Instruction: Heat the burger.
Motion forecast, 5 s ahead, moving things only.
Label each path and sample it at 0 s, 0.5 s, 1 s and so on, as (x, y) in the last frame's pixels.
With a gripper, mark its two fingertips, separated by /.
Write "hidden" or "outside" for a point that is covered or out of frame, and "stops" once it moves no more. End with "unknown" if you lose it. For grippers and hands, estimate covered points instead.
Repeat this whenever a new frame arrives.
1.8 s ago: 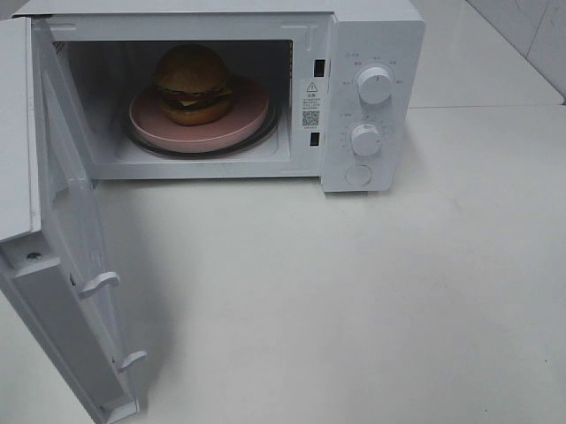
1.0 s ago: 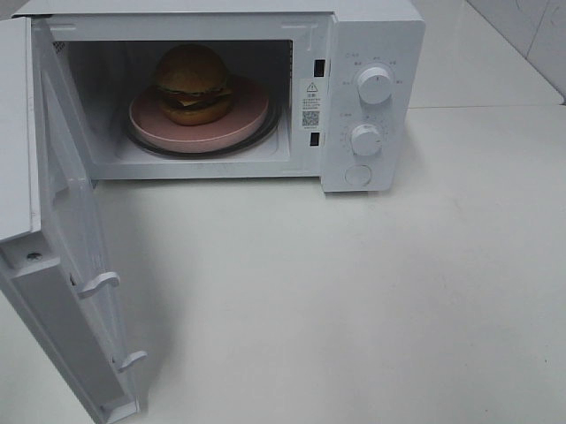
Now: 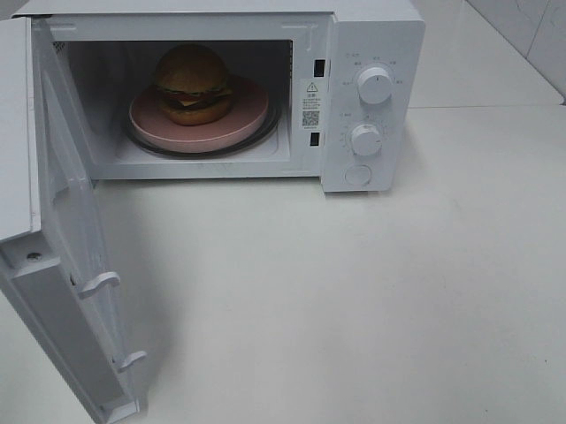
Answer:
white microwave door: (60, 216) (60, 216) (60, 216) (60, 216) (60, 216) (60, 216) (60, 216) (60, 216) (60, 216) (60, 216) (99, 198)

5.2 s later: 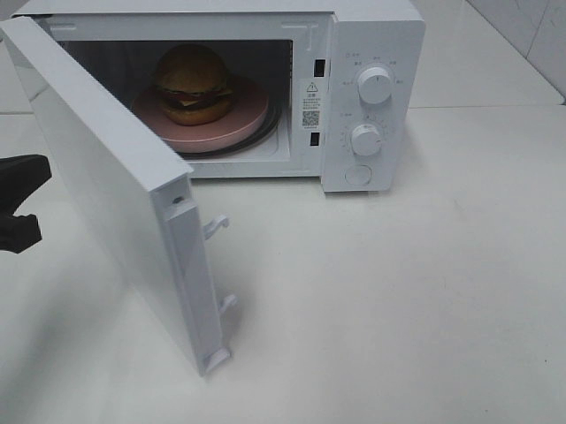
white microwave door: (126, 186) (163, 157) (172, 135) (175, 123) (176, 117) (177, 112) stops
left gripper: (46, 163)/(50, 173) (89, 153)/(93, 164) (165, 133)/(169, 143) (202, 109)/(207, 117) (236, 96)/(242, 102) (268, 89)/(274, 94) (294, 91)/(302, 96) (311, 91)/(319, 97) (299, 80)/(307, 85) (294, 76)/(302, 81) (340, 145)/(342, 155)

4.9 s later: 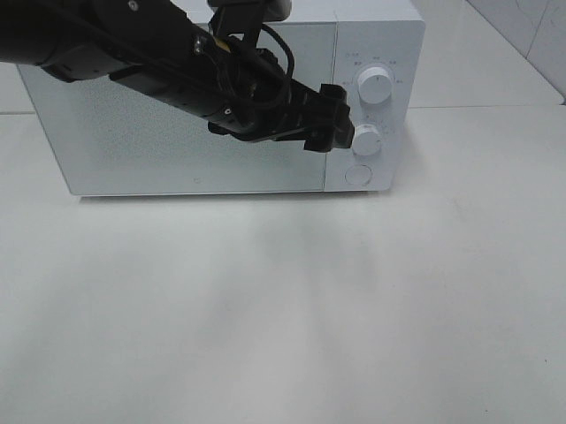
left gripper: (345, 130)/(349, 140) (320, 208)/(314, 219) (233, 222)/(224, 233) (85, 217)/(75, 232) outside outside outside outside outside outside outside

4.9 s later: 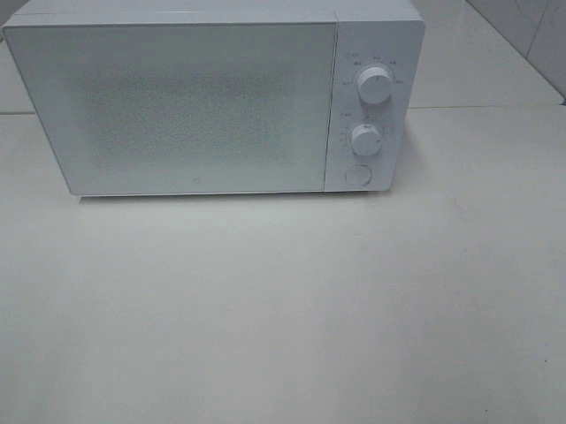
right gripper: outside outside outside outside outside (466, 123)/(472, 111) (451, 144)/(458, 132) (398, 171)/(404, 162) (355, 152)/(399, 155) (347, 149)/(398, 151) (339, 142)/(396, 143)

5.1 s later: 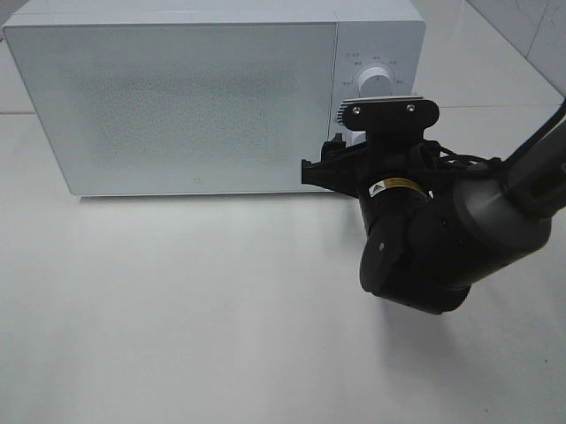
right gripper: (338, 140)/(394, 140) (333, 131)/(394, 132) (333, 131)/(394, 132) (340, 135)/(389, 136) (347, 138)/(384, 139) (353, 137)/(380, 142) (355, 132)/(377, 146) (361, 130)/(372, 149) (366, 127)/(366, 152) stops

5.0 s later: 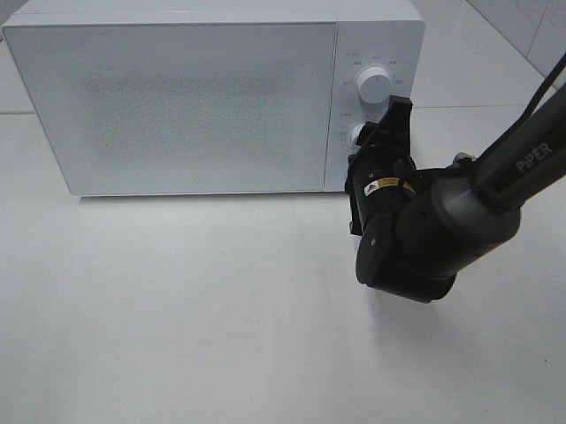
right gripper: (369, 126)/(363, 153) (368, 126)/(363, 153) (363, 119)/(364, 163) (371, 130)/(372, 184) (351, 157)/(354, 190) (324, 188)/(331, 193) (345, 213)/(351, 199) (437, 230)/(436, 211) (510, 244)/(505, 220) outside outside

